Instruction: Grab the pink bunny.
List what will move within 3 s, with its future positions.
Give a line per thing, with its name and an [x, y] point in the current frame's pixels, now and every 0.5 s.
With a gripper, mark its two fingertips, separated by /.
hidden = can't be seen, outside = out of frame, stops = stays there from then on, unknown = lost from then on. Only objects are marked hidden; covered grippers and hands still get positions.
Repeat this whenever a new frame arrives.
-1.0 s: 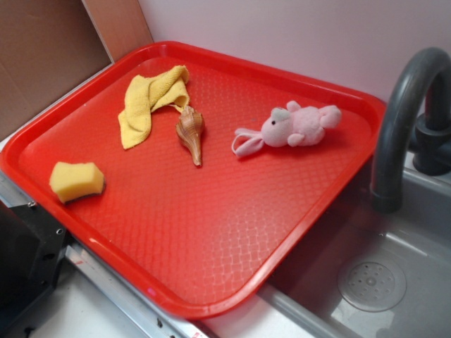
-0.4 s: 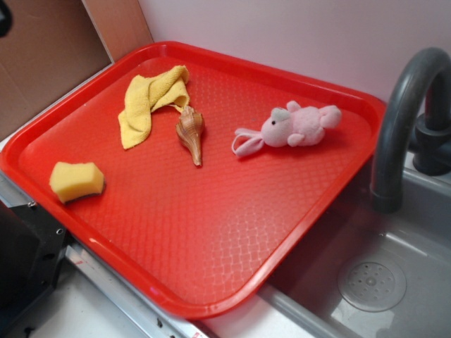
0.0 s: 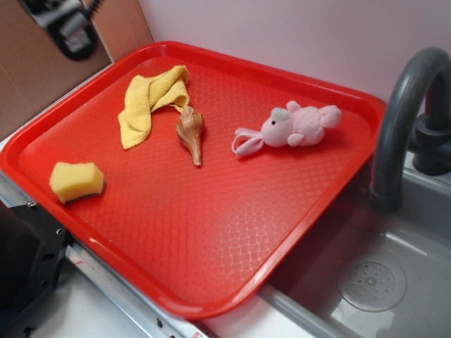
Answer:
pink plush bunny: [290, 128] [290, 128] [290, 128] [292, 124] [296, 118] [263, 96] [190, 55]
robot's right gripper: [65, 27]/[89, 53] [195, 67]/[216, 97] [261, 82]/[279, 113] [285, 118]/[299, 151] [293, 122]/[308, 152] [280, 125]/[293, 147] [188, 64]/[210, 74]

